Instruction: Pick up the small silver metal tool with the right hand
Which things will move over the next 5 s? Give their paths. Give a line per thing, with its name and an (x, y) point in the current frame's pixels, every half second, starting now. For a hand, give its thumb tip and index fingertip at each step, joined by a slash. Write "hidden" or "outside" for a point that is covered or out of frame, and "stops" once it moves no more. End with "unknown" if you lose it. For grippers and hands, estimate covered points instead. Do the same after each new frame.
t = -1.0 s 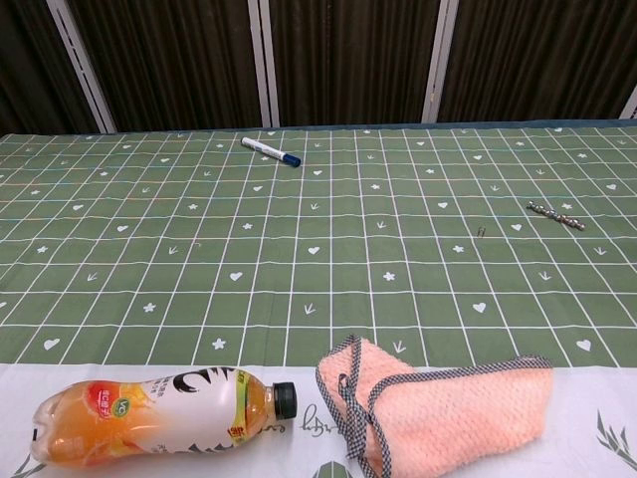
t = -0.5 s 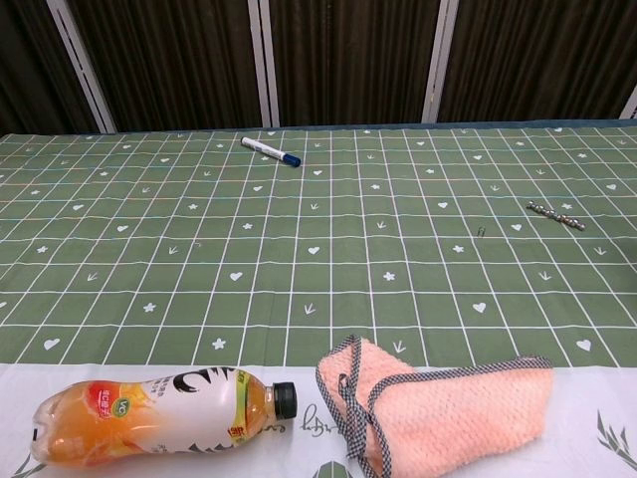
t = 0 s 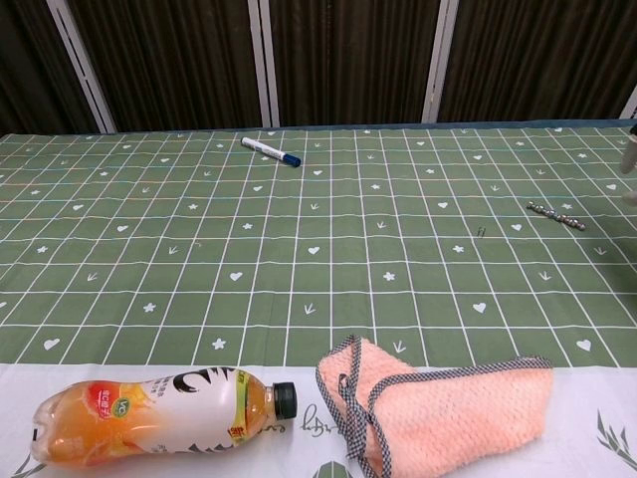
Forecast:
silver beaded metal tool: (555, 216) (555, 216) (555, 216) (555, 216) (555, 215) (555, 215) (553, 218) (546, 204) (528, 184) stops
right robot hand: (624, 198)/(624, 170) (590, 220)/(594, 200) (577, 226)/(582, 205) (575, 226)/(579, 207) (580, 229)/(585, 209) (573, 227)/(578, 212) (574, 226)/(577, 218) (568, 210)/(572, 203) (553, 186)/(555, 179) (551, 174)/(549, 166) (547, 170)/(542, 163)

